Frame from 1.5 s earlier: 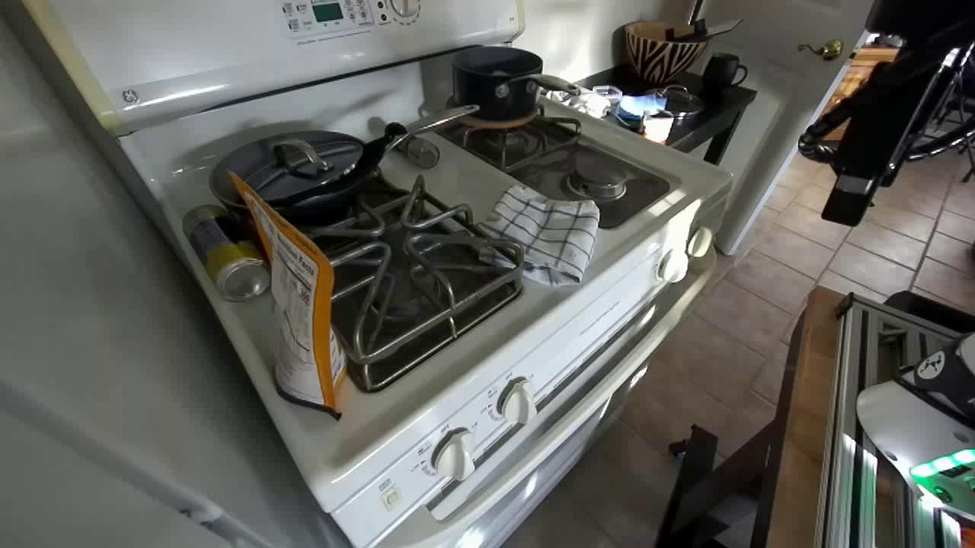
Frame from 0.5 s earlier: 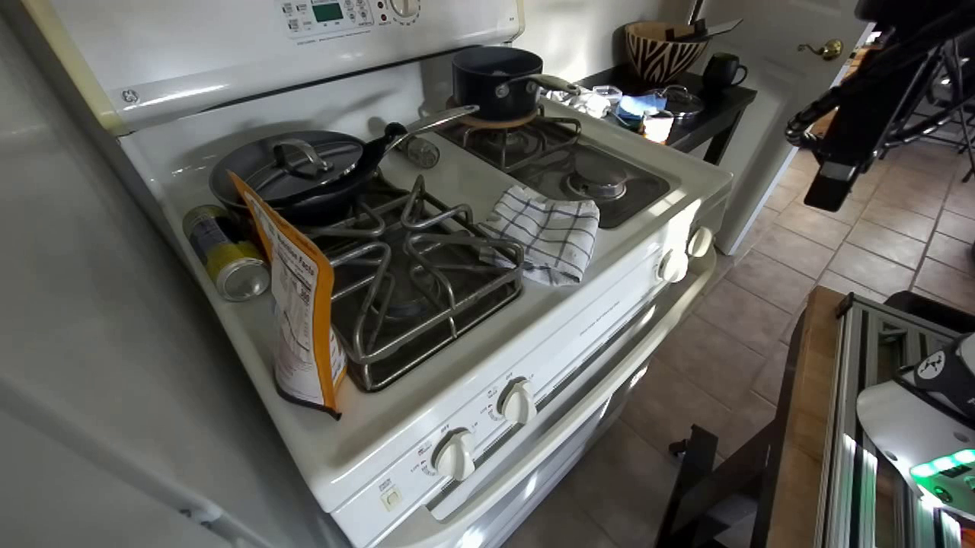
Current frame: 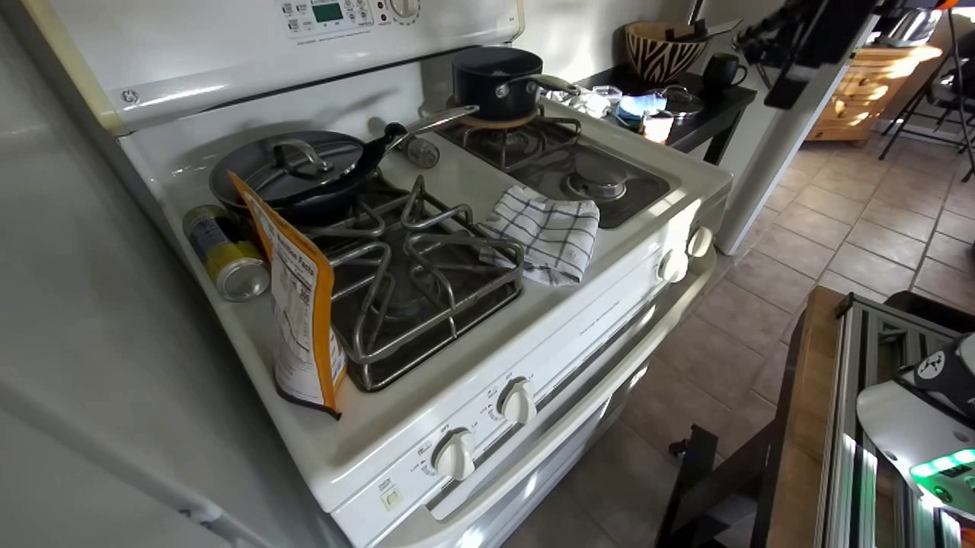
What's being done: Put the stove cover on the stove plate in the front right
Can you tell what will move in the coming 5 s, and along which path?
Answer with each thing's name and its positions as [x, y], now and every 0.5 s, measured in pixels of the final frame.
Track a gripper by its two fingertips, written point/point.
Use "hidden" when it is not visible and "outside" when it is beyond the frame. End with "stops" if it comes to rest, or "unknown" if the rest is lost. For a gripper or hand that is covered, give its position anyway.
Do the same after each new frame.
gripper: [770, 67]/[774, 106] outside/[697, 32] outside/[684, 30] outside/[598, 23] [546, 17]/[573, 59] [506, 114]/[541, 147] [491, 137]/[524, 172] [442, 180]/[469, 217] [412, 204]/[437, 245] [415, 202]/[436, 244] [429, 201]/[445, 246]

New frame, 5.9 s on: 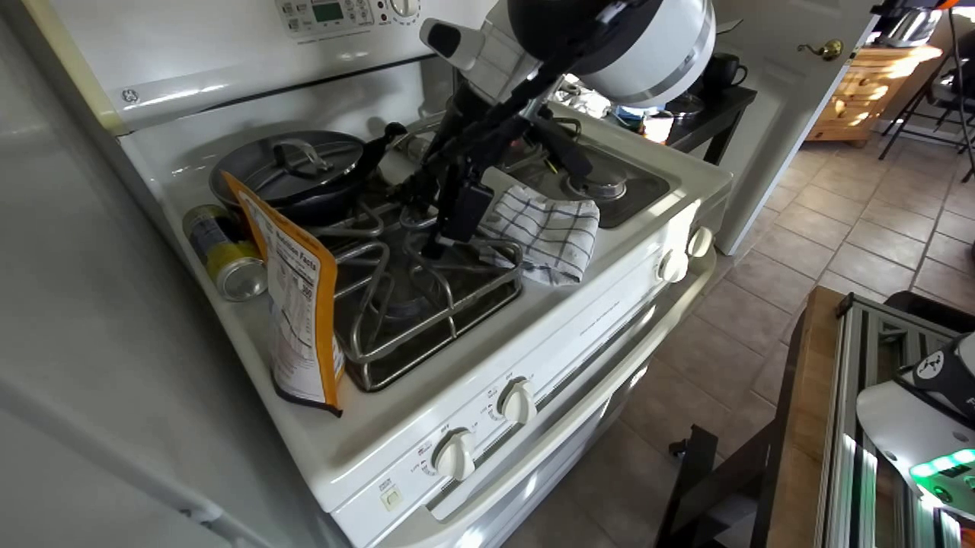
metal stove grate: [402, 268] [402, 268] [402, 268] [405, 265] [410, 253] [413, 235] [413, 216] [432, 195] [490, 177] [549, 177] [604, 169]
gripper: [416, 213]/[429, 257] [429, 228]/[444, 269] [433, 225]/[447, 266] [430, 243]/[437, 265] [436, 249]/[438, 257] [443, 245]/[444, 246] [437, 226]/[437, 226] [462, 194]/[462, 194] [519, 181]/[519, 181] [577, 184]/[577, 184] [634, 177]/[634, 177]

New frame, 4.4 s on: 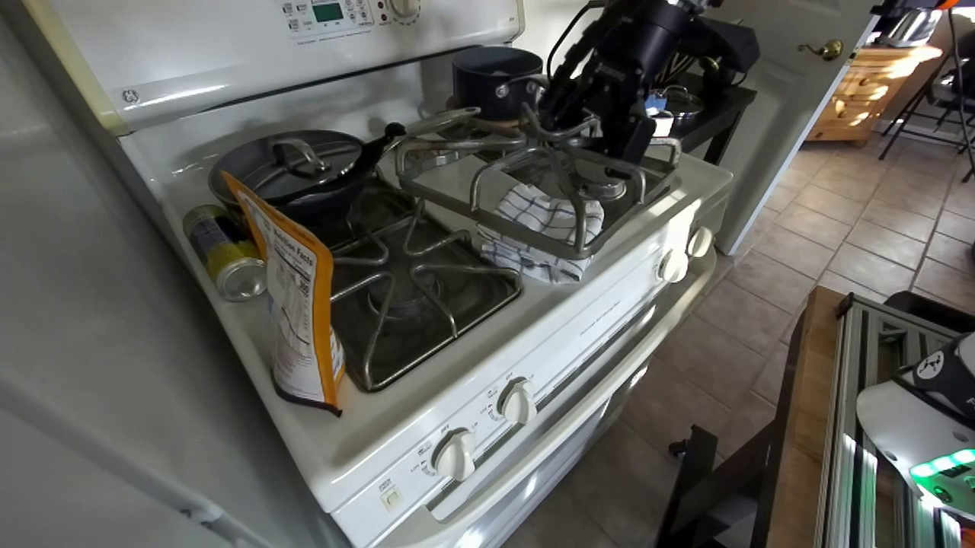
metal stove grate: [538, 178] [593, 170] [632, 165] [649, 163] [658, 160] [650, 154] [635, 151] [609, 159] [598, 168] stops
gripper: [564, 183]/[564, 183] [625, 178]/[625, 178] [651, 173]/[651, 173] [662, 176]/[662, 176] [672, 176]/[672, 176] [666, 174]/[666, 174] [652, 155]/[652, 155] [632, 163]/[632, 163] [612, 176]/[612, 176] stops

